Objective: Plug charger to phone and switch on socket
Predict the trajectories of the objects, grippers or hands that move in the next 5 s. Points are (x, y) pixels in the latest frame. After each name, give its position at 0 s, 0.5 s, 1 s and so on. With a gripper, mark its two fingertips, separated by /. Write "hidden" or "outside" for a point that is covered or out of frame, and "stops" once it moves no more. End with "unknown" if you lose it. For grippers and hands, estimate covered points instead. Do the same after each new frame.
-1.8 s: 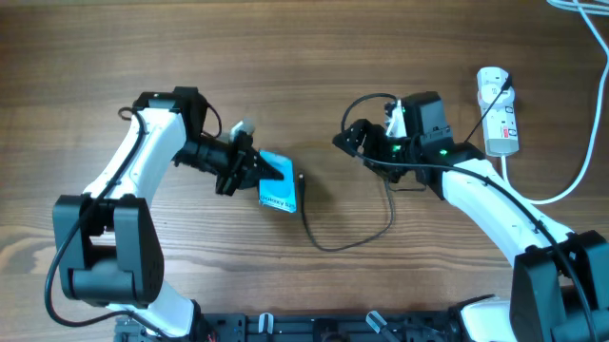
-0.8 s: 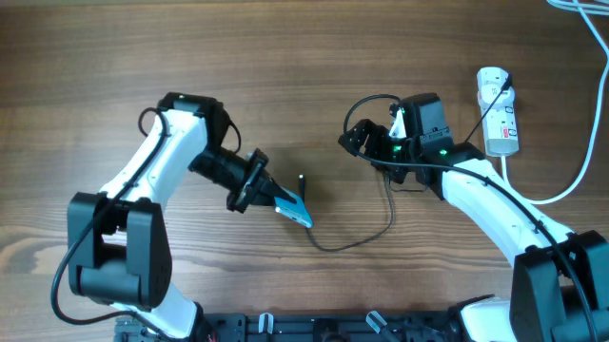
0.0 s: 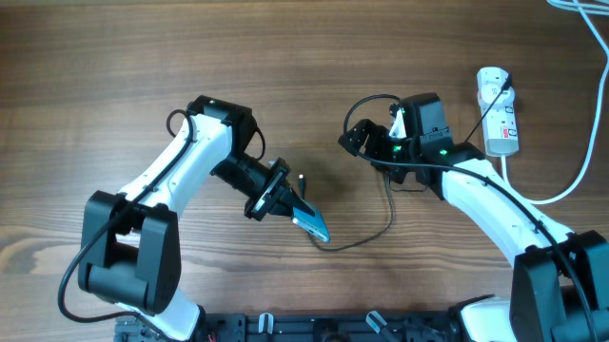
blue Galaxy phone: (310, 219) (313, 218) (315, 214) (315, 213) (315, 213) (315, 213) (317, 207) (291, 168) (268, 135) (256, 134) (259, 132)
robot's left gripper: (311, 217)/(311, 216) (313, 215)/(314, 215) (320, 211)/(320, 210) (320, 210)/(320, 210) (320, 210)/(320, 209) (320, 210)/(321, 209) (322, 205)/(322, 205) (302, 164)/(303, 163) (274, 131)/(274, 131) (257, 134)/(257, 134) (269, 129)/(269, 129)
robot's right gripper: (341, 140)/(372, 160) (341, 140)/(372, 160) (341, 140)/(372, 160) (341, 140)/(372, 160) (341, 140)/(372, 160) (341, 140)/(372, 160) (341, 140)/(372, 160) (342, 140)/(373, 160) (342, 140)/(373, 160) (338, 136)/(360, 151) (307, 170)/(320, 170)

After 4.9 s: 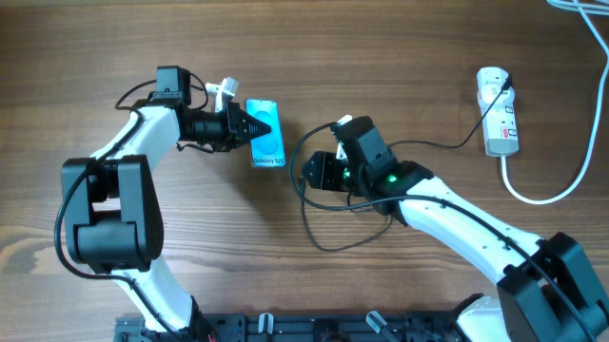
blue Galaxy phone: (265, 134) (241, 125) (241, 125) (241, 125) (241, 125) (241, 125) (242, 125) stops
black charger cable: (387, 186) (387, 186) (389, 186) (397, 184) (393, 183) (391, 183) (379, 180) (362, 175) (360, 171) stops
robot's left gripper: (268, 130)/(268, 130) (244, 122)/(245, 122) (245, 122)/(245, 122) (245, 122)/(245, 122) (245, 122)/(245, 122) (245, 123)/(245, 122) (247, 121)/(247, 121) stops
robot's right gripper: (304, 168)/(324, 170) (306, 177)/(324, 175) (302, 194)/(306, 194) (325, 188)/(326, 188) (314, 190)/(325, 189) (320, 191)/(321, 191) (276, 202)/(276, 202) (249, 192)/(249, 192) (254, 180)/(254, 179) (254, 180)/(254, 180) (258, 177)/(258, 177)

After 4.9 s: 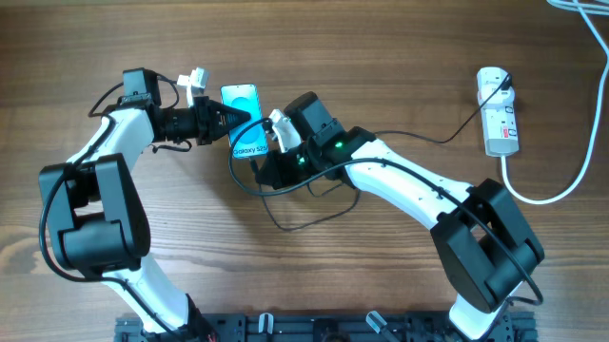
blue Galaxy phone: (245, 121) (244, 121) (244, 122) (221, 129) (218, 130) (218, 130) (218, 130) (221, 129) (224, 125) (230, 114) (236, 114)
black charger cable: (360, 169) (360, 168) (361, 167) (355, 170) (384, 187) (387, 189) (387, 189) (387, 189) (382, 186) (361, 176) (358, 172)
robot's left gripper: (248, 117)/(248, 117) (247, 116)/(247, 116) (247, 118)/(247, 118) (220, 127)/(221, 127) (220, 128)/(220, 128) (220, 128)/(220, 128) (220, 128)/(220, 128) (222, 126)/(222, 126) (230, 118)/(230, 118) (233, 109)/(233, 109) (240, 110)/(240, 110)
robot's right gripper: (258, 177)/(259, 177) (254, 174)/(254, 174) (274, 171)/(279, 170) (250, 194)/(266, 187) (311, 236)/(311, 236) (300, 204)/(313, 203) (311, 201)/(313, 200) (305, 197)/(315, 197) (284, 187)/(284, 187) (248, 189)/(248, 189) (255, 179)/(255, 179)

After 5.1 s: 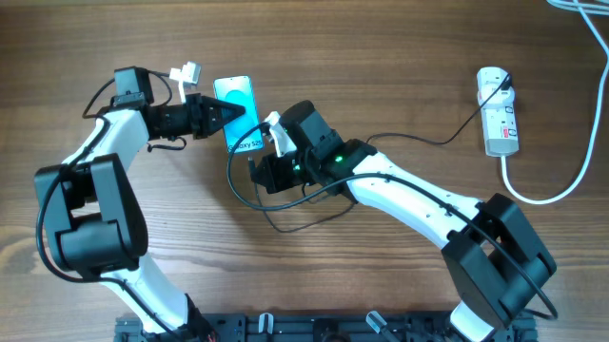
blue Galaxy phone: (238, 114) (243, 115) (243, 115) (238, 110) (237, 107) (242, 114) (244, 114) (244, 111) (243, 110) (249, 113) (265, 118)
robot's left gripper: (243, 111)/(243, 111) (247, 112)/(247, 111) (248, 111)/(248, 111) (244, 108)/(244, 108) (244, 107)/(244, 107) (247, 110)/(247, 110) (248, 110)/(248, 110) (249, 109)/(249, 108) (248, 106)/(248, 105) (254, 109)/(254, 109) (270, 115)/(270, 115)
robot's right gripper: (254, 177)/(254, 177) (253, 173)/(253, 173) (253, 172)/(253, 172) (248, 164)/(249, 164) (244, 154)/(252, 152) (247, 179)/(266, 175) (249, 169)/(252, 168) (250, 166)/(251, 165) (246, 161)/(252, 160) (276, 133)/(297, 132) (262, 141)/(271, 138)

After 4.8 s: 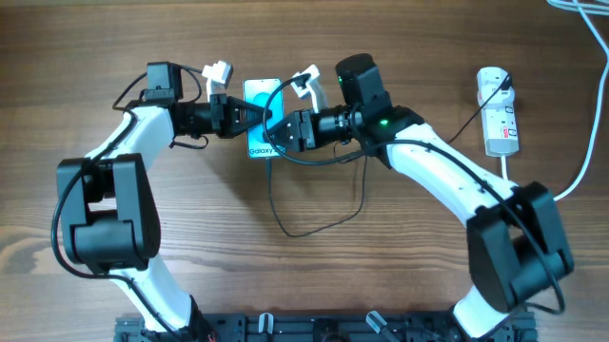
blue Galaxy phone: (265, 118) (265, 118) (265, 118) (269, 117) (268, 126) (277, 145) (286, 163) stops
black charger cable: (365, 173) (365, 173) (365, 173) (366, 173) (369, 177) (374, 183) (380, 190) stops
robot's left gripper: (270, 114)/(270, 114) (270, 114)/(270, 114) (270, 114)/(270, 114) (274, 113)/(274, 113) (272, 113)/(270, 109) (248, 116)/(254, 105) stops
robot's right gripper: (265, 137)/(274, 135) (289, 123)/(299, 124) (267, 137)/(276, 134) (268, 134)/(269, 135) (269, 145)/(270, 145) (296, 165)/(296, 165) (286, 177)/(289, 177) (283, 174)/(296, 175) (285, 171)/(301, 173) (285, 167)/(306, 170) (278, 174)/(304, 180)

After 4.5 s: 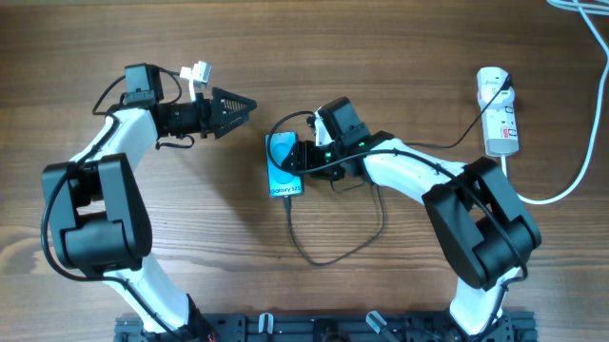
robot's left gripper: (248, 116)/(254, 105) (248, 116)/(254, 105) (234, 121)/(253, 110) (206, 128)/(237, 117) stops
robot's right gripper: (285, 167)/(306, 170) (278, 174)/(304, 180) (326, 131)/(358, 140) (497, 52)/(543, 77) (539, 87)/(583, 115) (526, 110)/(563, 138) (513, 112)/(544, 142) (511, 108)/(541, 137) (498, 115)/(529, 144) (513, 114)/(548, 141) (539, 62)/(576, 85)

